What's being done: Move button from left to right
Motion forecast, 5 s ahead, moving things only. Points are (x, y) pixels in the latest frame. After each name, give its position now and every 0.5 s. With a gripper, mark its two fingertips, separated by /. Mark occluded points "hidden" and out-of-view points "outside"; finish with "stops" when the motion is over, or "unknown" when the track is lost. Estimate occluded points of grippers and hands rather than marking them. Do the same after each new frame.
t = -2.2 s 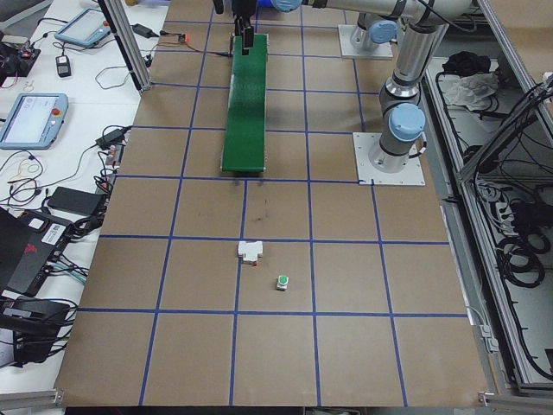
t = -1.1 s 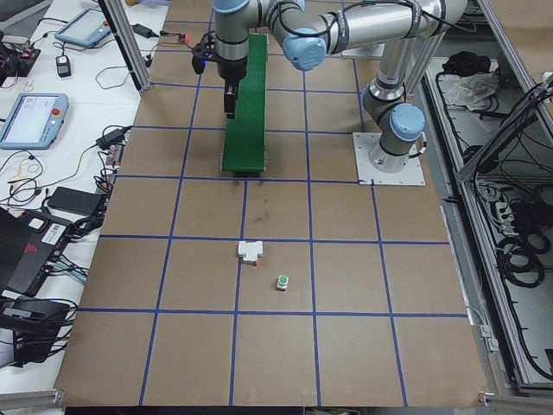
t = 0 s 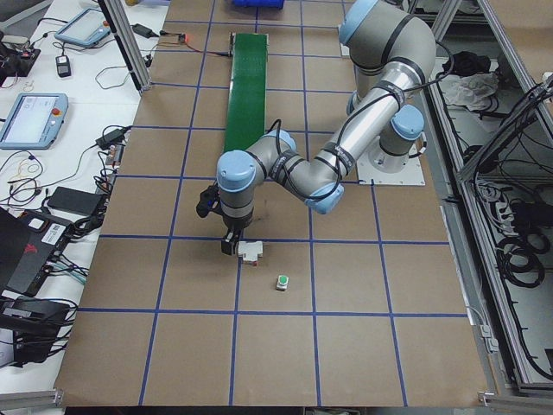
green push button: (283, 283) (283, 283) (283, 283) (283, 283) (279, 274) (264, 242) (249, 209) (236, 160) (236, 146) (239, 142) (240, 139)
left gripper: (228, 254)/(233, 242) (243, 279)/(247, 266) (255, 293)/(260, 280) (267, 297)/(271, 282) (271, 289)/(275, 275) (257, 253)/(261, 242) (243, 218)/(246, 209) (231, 167)/(233, 158) (231, 152)/(234, 144) (234, 147)/(239, 140) (235, 143)/(243, 137)

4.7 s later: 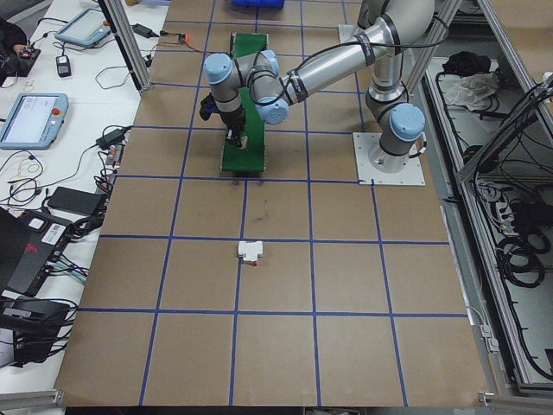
green push button: (240, 140) (240, 137) (242, 135) (244, 132) (246, 127) (247, 118) (248, 110) (248, 102) (248, 94) (249, 87) (249, 80)
left gripper: (235, 145)/(241, 138) (234, 142)/(245, 136) (235, 139)/(249, 134) (237, 136)/(252, 134) (238, 133)/(255, 131) (235, 130)/(256, 123) (241, 126)/(253, 114) (247, 117)/(249, 102) (249, 96)/(250, 82) (250, 75)/(251, 63) (251, 61)/(251, 50)

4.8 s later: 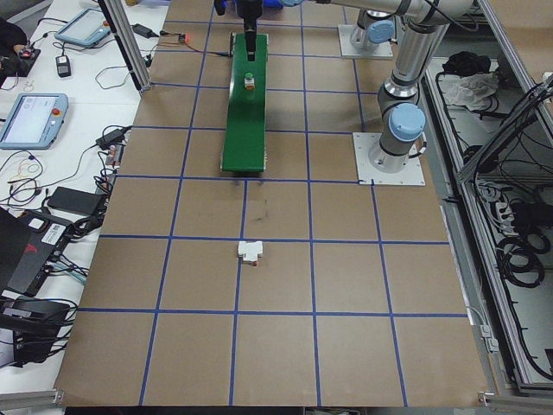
green push button: (249, 82) (249, 75) (250, 70) hidden hidden hidden hidden hidden hidden hidden hidden
right gripper: outside outside (244, 40)/(245, 32) (245, 45)/(246, 38) (247, 51)/(248, 43) (248, 49)/(248, 41) (249, 45)/(249, 38) outside outside outside outside

